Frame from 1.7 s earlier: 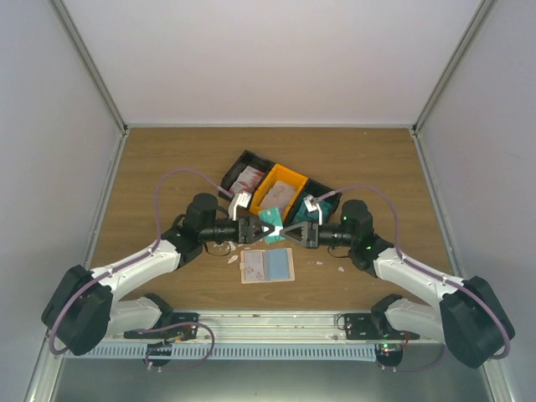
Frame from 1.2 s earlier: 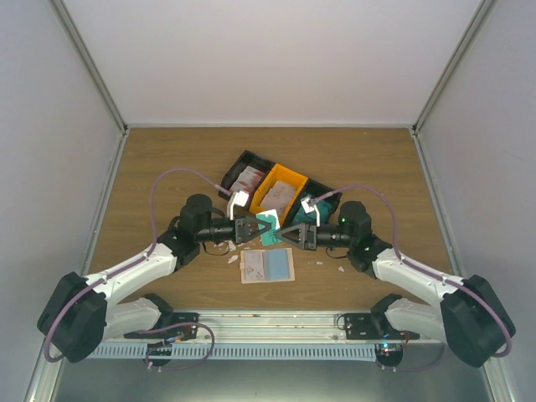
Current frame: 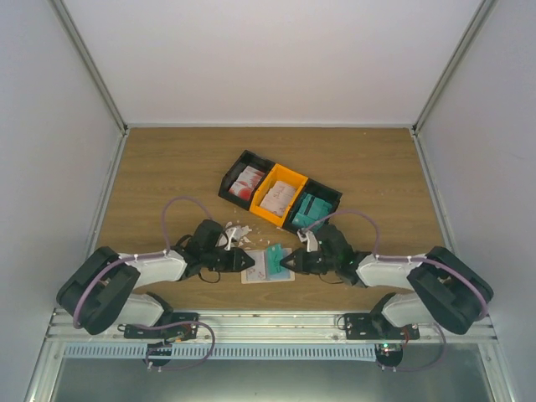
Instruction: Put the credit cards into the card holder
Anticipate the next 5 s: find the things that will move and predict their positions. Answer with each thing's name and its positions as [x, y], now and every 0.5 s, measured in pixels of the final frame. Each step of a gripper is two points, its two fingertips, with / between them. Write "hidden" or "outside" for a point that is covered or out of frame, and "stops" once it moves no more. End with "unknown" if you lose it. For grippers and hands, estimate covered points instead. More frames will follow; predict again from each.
teal credit card: [276, 259] [272, 251] [267, 247] [263, 253] [260, 258] [261, 263] [262, 265] stops
robot's right gripper: [281, 263]/[281, 263] [280, 260]/[281, 260] [273, 252]/[273, 252] [269, 259]/[269, 259] [269, 255]/[276, 257] [279, 259]/[292, 258] [282, 258]/[291, 257] [282, 258]/[288, 257] [279, 256]/[285, 256] stops

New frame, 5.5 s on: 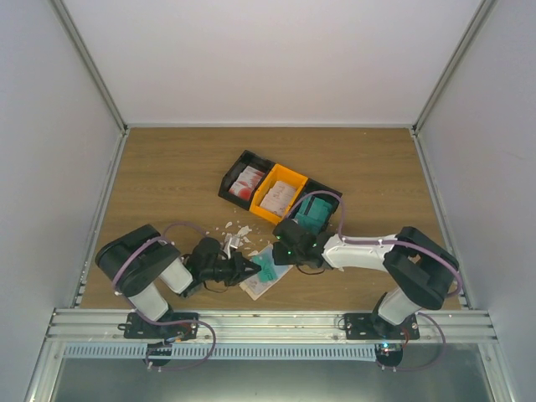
teal credit card: [265, 269] [267, 268] [271, 270] [276, 272] [279, 273] stops
beige card holder with clear sleeves: [266, 271] [269, 271] [272, 273] [276, 274] [278, 276] [272, 277] stops
robot's left gripper: [260, 268]/[260, 268] [263, 267]/[265, 265] [259, 269]/[262, 266] [267, 271]/[272, 269] [266, 274]/[273, 273] [268, 283]/[272, 282] [268, 284]/[272, 284] [261, 281]/[270, 281] [270, 281]/[275, 281] stops
robot's right gripper: [274, 255]/[280, 255] [277, 256]/[287, 256] [284, 263]/[295, 263] [286, 267]/[301, 267] [295, 275]/[309, 276] [292, 282]/[300, 282] [290, 283]/[299, 283] [291, 281]/[302, 282] [290, 281]/[298, 281] [295, 277]/[308, 277] [292, 274]/[299, 275]

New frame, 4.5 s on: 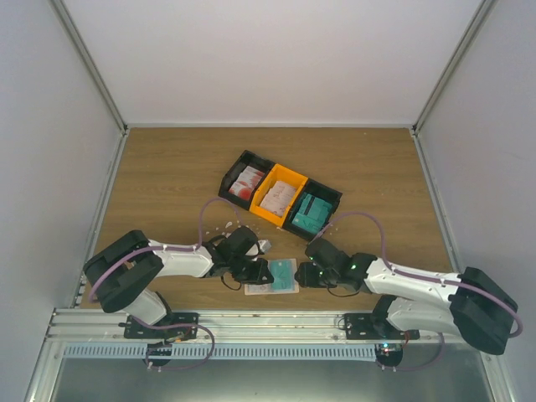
teal credit card: [281, 275] [281, 275] [281, 275] [281, 276] [281, 276] [280, 275] [279, 274] [284, 267] [274, 266] [266, 265] [266, 265]
robot's left gripper: [271, 280]/[273, 280] [271, 280]/[272, 280] [268, 275]/[270, 275] [269, 278]/[269, 278] [269, 277]/[269, 277] [269, 277]/[269, 277] [268, 275]/[270, 276] [244, 234]/[256, 234] [230, 227]/[246, 227] [221, 220]/[245, 217] [224, 212]/[246, 208]
robot's right gripper: [296, 276]/[308, 277] [292, 274]/[299, 274] [288, 273]/[295, 273] [288, 275]/[294, 275] [287, 274]/[293, 274] [285, 275]/[290, 276] [282, 276]/[282, 276] [279, 264]/[286, 264] [256, 263]/[270, 261] [269, 188]/[283, 184] [276, 181]/[287, 175]

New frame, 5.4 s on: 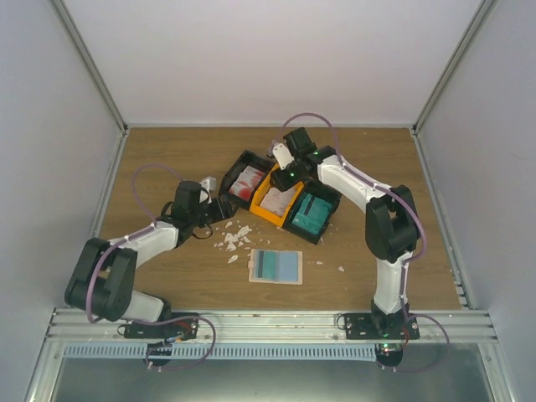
white floral credit card: [279, 196] [279, 196] [279, 196] [278, 196] [277, 197] [275, 197] [275, 197] [279, 190] [283, 179] [277, 179] [272, 180]
robot's left gripper: [225, 209]/[240, 203] [242, 216]/[253, 211] [249, 225]/[257, 220] [254, 222]/[261, 218] [259, 222]/[267, 219] [259, 222]/[267, 218] [251, 219]/[259, 216] [245, 216]/[256, 212] [250, 208]/[263, 205] [260, 188]/[272, 187] [270, 183]/[272, 182]
robot's right gripper: [271, 184]/[281, 177] [272, 194]/[278, 189] [272, 202]/[275, 198] [271, 204]/[274, 202] [270, 206]/[272, 204] [270, 214]/[272, 211] [270, 211]/[271, 211] [277, 191]/[278, 191] [289, 180]/[289, 180] [282, 177]/[282, 177] [278, 179]/[278, 180]

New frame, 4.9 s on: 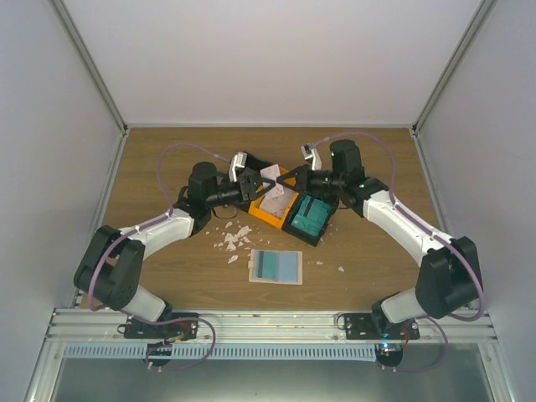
white floral credit card: hidden hidden hidden hidden hidden hidden hidden hidden [272, 183] [275, 178] [281, 168]
robot's left gripper: [269, 185]/[274, 183] [271, 178]/[271, 178] [269, 180]/[269, 181] [269, 187]/[269, 187] [270, 187]/[270, 188] [270, 187]/[270, 187] [268, 188]/[268, 188] [268, 190]/[268, 190] [272, 188]/[272, 188] [273, 178]/[273, 178] [273, 170]/[274, 169]
robot's right gripper: [278, 180]/[278, 180] [279, 175]/[284, 178] [285, 171]/[289, 169] [285, 175]/[286, 171] [284, 174]/[285, 172] [283, 173]/[284, 172] [283, 174]/[283, 173] [280, 175]/[280, 174] [274, 179]/[275, 177] [276, 168]/[277, 168] [282, 160]/[282, 160]

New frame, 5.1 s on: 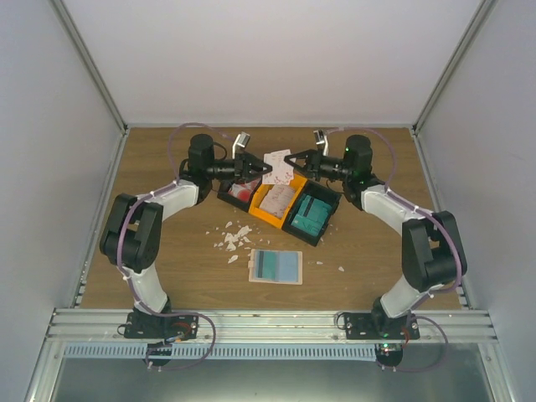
white floral credit card: [276, 169] [265, 174] [255, 179] [252, 182] [250, 184] [249, 187] [256, 191] [263, 195] [274, 220] [282, 255] [284, 260]
white floral credit card: [282, 166] [284, 172] [286, 179] [283, 187] [279, 195] [276, 201] stops
robot's left gripper: [271, 170]/[271, 169] [266, 175]/[266, 175] [253, 180]/[253, 180] [247, 189]/[248, 189] [246, 188]/[246, 188] [247, 187]/[247, 187] [254, 191]/[254, 191] [256, 195]/[258, 195] [242, 225]/[251, 224] [246, 257]/[254, 257] [246, 267]/[251, 267]
robot's right gripper: [285, 159]/[285, 160] [296, 159]/[296, 159] [288, 173]/[289, 173] [278, 183]/[280, 184] [273, 183]/[287, 184] [270, 173]/[284, 170] [265, 190]/[271, 185] [266, 193]/[266, 193] [284, 225]/[284, 225] [285, 254]/[285, 254] [285, 262]/[285, 262]

